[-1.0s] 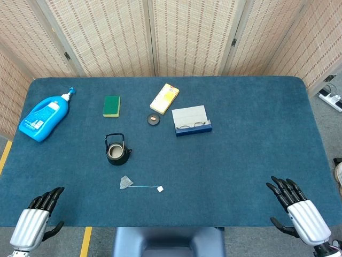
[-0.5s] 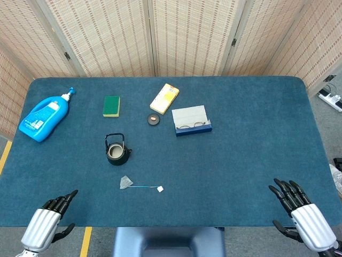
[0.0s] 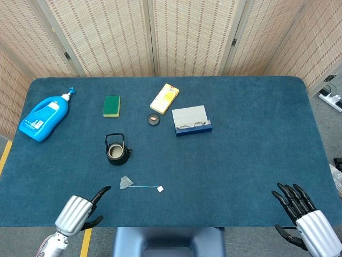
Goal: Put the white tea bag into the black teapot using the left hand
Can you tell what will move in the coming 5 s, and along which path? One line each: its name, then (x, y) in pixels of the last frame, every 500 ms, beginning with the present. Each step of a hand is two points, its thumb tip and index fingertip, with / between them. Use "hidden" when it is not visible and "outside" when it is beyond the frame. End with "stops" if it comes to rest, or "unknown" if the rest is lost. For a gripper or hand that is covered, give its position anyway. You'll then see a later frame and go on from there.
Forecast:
white tea bag: (126, 183) (126, 183) (126, 183) (126, 183) (126, 183) (126, 183) (126, 183) (126, 183) (127, 181) (128, 173) (122, 160)
left hand: (102, 217)/(110, 187) (133, 209)/(138, 193) (150, 201)/(154, 189) (154, 195)/(158, 185) (156, 193)/(160, 184) (157, 192)/(160, 186) (158, 193)/(159, 189) (156, 192)/(156, 188) (150, 185)/(151, 181) (140, 166)/(140, 162) (131, 149)/(131, 144)
right hand: (276, 225)/(272, 191) (293, 231)/(298, 197) (296, 234)/(301, 201) (298, 233)/(305, 199) (299, 231)/(305, 197) (299, 230)/(306, 195) (299, 229)/(306, 194) (298, 229)/(305, 194) (296, 228)/(301, 193) (293, 225)/(297, 190) (289, 218)/(292, 184)

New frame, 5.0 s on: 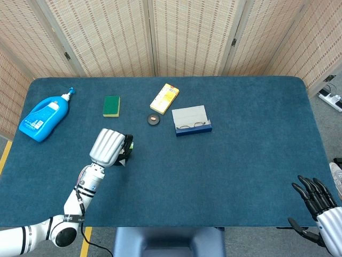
white tea bag: (122, 160) (141, 153) (121, 146) (127, 153) (115, 149) (115, 152) stops
left hand: (131, 149)/(131, 144) (129, 140)/(129, 136) (123, 136)/(122, 132) (116, 137)/(115, 132) (110, 133)/(109, 128) (108, 142)/(107, 138) (114, 171)/(113, 166) (115, 180)/(114, 176) (115, 183)/(114, 178) (113, 187)/(113, 152) (78, 187)/(76, 149)
right hand: (289, 218)/(292, 184) (285, 214)/(287, 179) (280, 212)/(281, 177) (275, 215)/(273, 180) (273, 212)/(270, 177) (270, 210)/(267, 176) (270, 211)/(267, 177) (269, 213)/(265, 179) stops

